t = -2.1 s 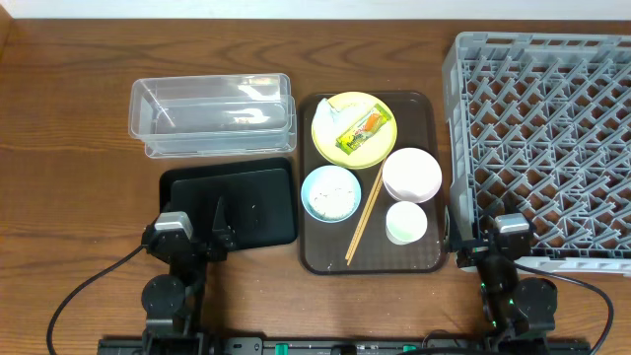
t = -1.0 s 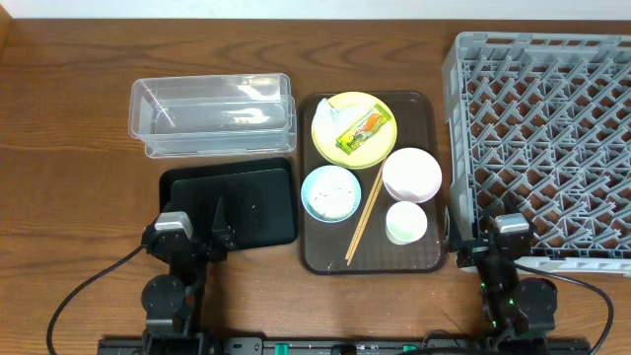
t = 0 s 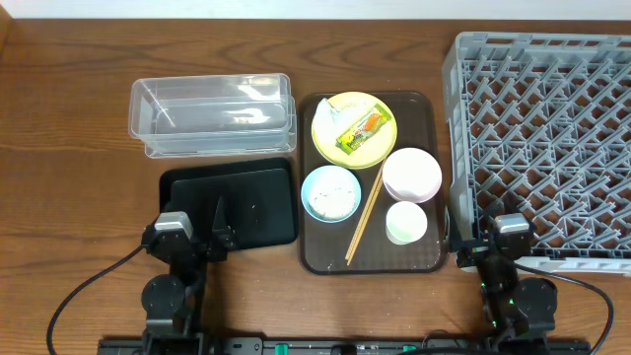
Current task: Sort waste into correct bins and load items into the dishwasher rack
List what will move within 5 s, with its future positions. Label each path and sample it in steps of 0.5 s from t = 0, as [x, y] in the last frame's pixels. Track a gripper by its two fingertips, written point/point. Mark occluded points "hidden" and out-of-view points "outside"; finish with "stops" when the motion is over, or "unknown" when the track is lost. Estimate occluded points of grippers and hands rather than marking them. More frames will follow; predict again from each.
robot's left gripper: [168, 206]/[220, 203] [168, 206]/[220, 203] [171, 210]/[222, 206] [165, 203]/[218, 195] [180, 194]/[231, 187] [218, 131]/[268, 133] [299, 80]/[341, 100] [319, 95]/[354, 114] [325, 112]/[348, 125] [333, 125]/[336, 126] [304, 86]/[306, 87]
robot's right gripper: [448, 207]/[502, 199] [449, 207]/[502, 199] [449, 207]/[502, 200] [459, 190]/[514, 187] [455, 180]/[509, 177] stops

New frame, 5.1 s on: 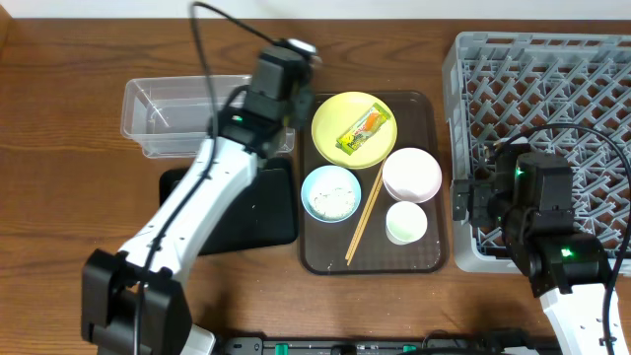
green and orange snack wrapper: [364, 129] [364, 129] [364, 129] [362, 126] [299, 97] [243, 100] [233, 115] stops
light blue bowl: [331, 193] [331, 193] [331, 193] [331, 193] [331, 193] [331, 193] [331, 193] [331, 193] [331, 193] [330, 191] [309, 186]
white rice: [332, 200] [332, 200] [332, 200] [332, 200] [332, 200] [332, 200] [332, 200] [332, 200] [332, 200] [331, 199] [309, 195]
robot's left gripper: [282, 83]/[284, 83] [245, 90]/[272, 96] [338, 107]/[364, 121] [352, 136]/[357, 139] [312, 107]/[313, 107] [221, 115]/[229, 110] [251, 105]/[273, 95] [351, 170]/[373, 173] [361, 196]/[373, 199] [363, 199]/[365, 200] [360, 192]/[361, 192]

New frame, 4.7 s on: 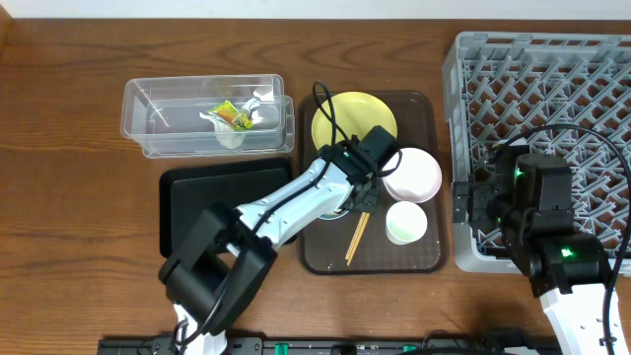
light blue bowl: [329, 190] [295, 183] [257, 196] [249, 196] [245, 193] [250, 189] [276, 182] [309, 179] [344, 188] [344, 192] [342, 193]
white rice: [330, 198] [295, 192] [251, 203] [228, 217] [234, 215] stops
robot's left gripper: [362, 201]/[363, 201] [330, 182]/[331, 182] [272, 182]/[272, 182] [239, 173]/[239, 173] [228, 170]/[227, 169] [226, 166]/[225, 165] [265, 169]/[266, 169] [339, 176]/[340, 176] [360, 193]/[374, 199] [369, 173]/[391, 182] [395, 219]/[399, 220]

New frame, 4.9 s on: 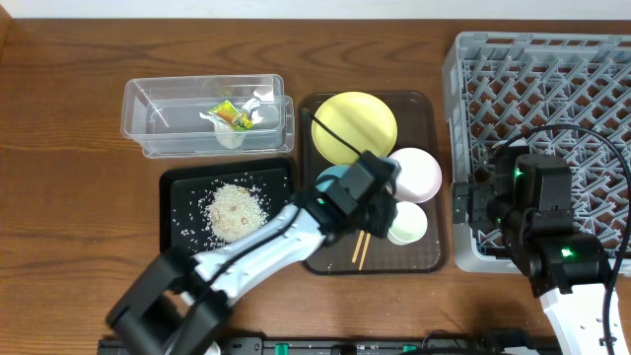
white cup: [406, 223] [387, 193] [358, 133] [368, 148] [383, 161] [459, 155] [526, 190] hidden hidden hidden hidden
pale pink bowl: [412, 175] [413, 168] [413, 166] [413, 166] [413, 166] [413, 166] [413, 166] [413, 166] [413, 166] [413, 166] [422, 142]
robot's left gripper: [389, 208]/[403, 214] [374, 185]/[376, 186] [341, 135]/[341, 135] [358, 161]/[359, 160] [341, 167]/[357, 158] [262, 170]/[300, 165] [233, 166]/[275, 161] [232, 166]/[274, 161] [232, 174]/[274, 169] stops
robot's right gripper: [454, 188]/[507, 185] [454, 168]/[509, 166] [386, 182]/[415, 162] [379, 174]/[383, 151] [380, 172]/[388, 156] [470, 157]/[498, 158] [552, 198]/[581, 213] [531, 191]/[566, 211] [476, 135]/[505, 140] [431, 157]/[450, 159] [438, 164]/[438, 164]

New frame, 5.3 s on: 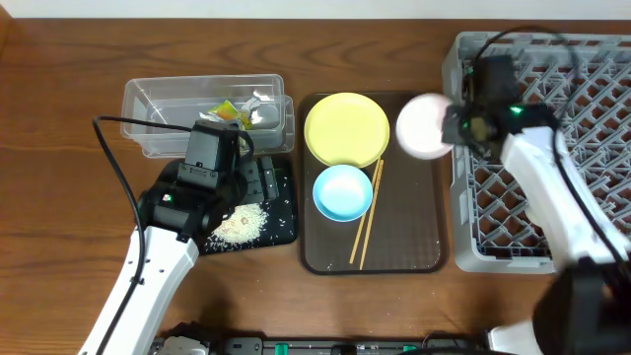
light blue bowl: [342, 193] [342, 193] [342, 193] [342, 193] [342, 193] [342, 193] [357, 167] [408, 120] [567, 57] [577, 60] [568, 66]
pale pink bowl: [427, 126] [499, 52] [532, 44] [506, 63] hidden [480, 95] stops
robot's left gripper: [232, 175]/[274, 169] [232, 174]/[274, 169] [232, 176]/[274, 170] [232, 177]/[274, 171] [231, 177]/[274, 172] [190, 199]/[232, 180] stops
robot's right gripper: [463, 124]/[463, 124] [564, 32]/[564, 32] [552, 47]/[552, 47] [520, 69]/[520, 69] [481, 95]/[510, 91] [380, 165]/[404, 159] [369, 196]/[369, 196] [447, 88]/[447, 88] [610, 38]/[610, 38] [597, 52]/[597, 52] [578, 67]/[578, 67]

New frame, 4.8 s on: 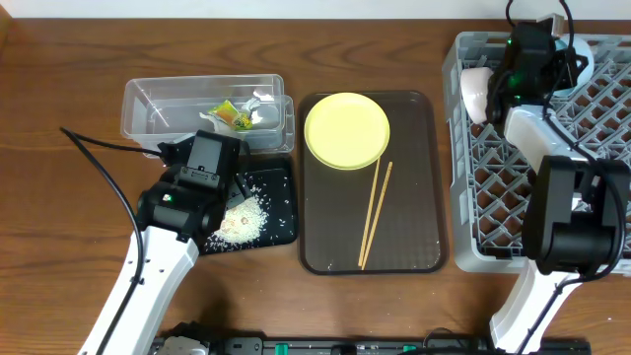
light blue bowl: [568, 66] hidden hidden hidden [530, 88] stops
wooden chopstick: [377, 216] [377, 216] [377, 216] [377, 216] [377, 216] [416, 187] [456, 161] [482, 177] [479, 192] stops
wooden chopstick: [370, 212] [370, 212] [370, 212] [370, 212] [370, 212] [370, 212] [370, 212] [370, 212] [370, 212] [375, 214] [395, 206]
robot's right gripper: [586, 61]/[586, 61] [535, 95]/[558, 90] [487, 103]/[524, 102] [388, 185]/[410, 184] [374, 212]/[395, 213] [395, 215]/[395, 215] [460, 159]/[460, 159] [473, 162]/[492, 163] [401, 161]/[420, 160] [369, 219]/[383, 219] [388, 215]/[388, 215]

